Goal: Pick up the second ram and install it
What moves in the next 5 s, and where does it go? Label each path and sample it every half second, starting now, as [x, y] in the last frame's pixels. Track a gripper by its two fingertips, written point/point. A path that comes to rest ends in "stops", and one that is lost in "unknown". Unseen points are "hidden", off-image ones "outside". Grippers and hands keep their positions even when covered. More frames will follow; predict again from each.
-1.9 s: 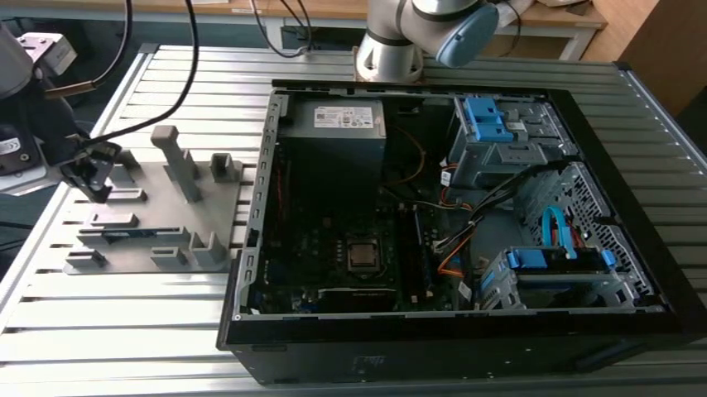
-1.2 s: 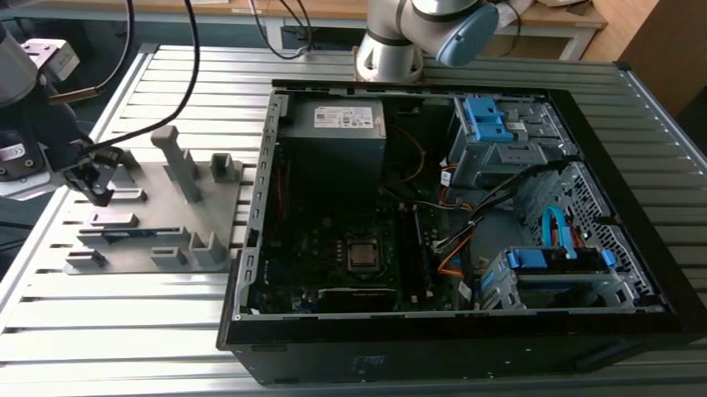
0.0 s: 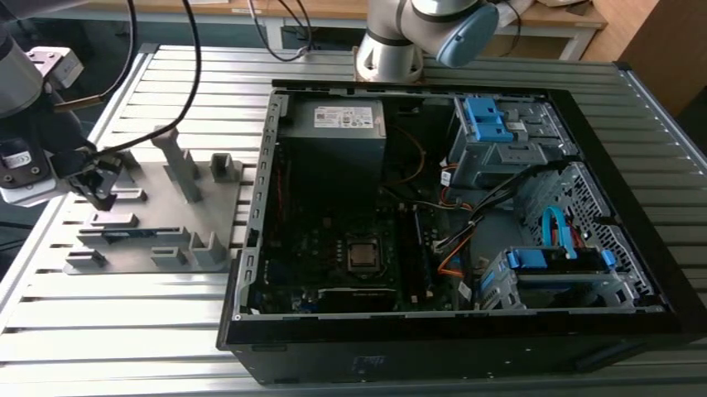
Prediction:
gripper: [106, 204]/[106, 204] [108, 206]/[108, 206] [109, 209]/[109, 209] [109, 212]/[109, 212] [110, 215]/[109, 215] [112, 217]/[112, 217] [120, 220]/[120, 220] [125, 223]/[125, 223] stops

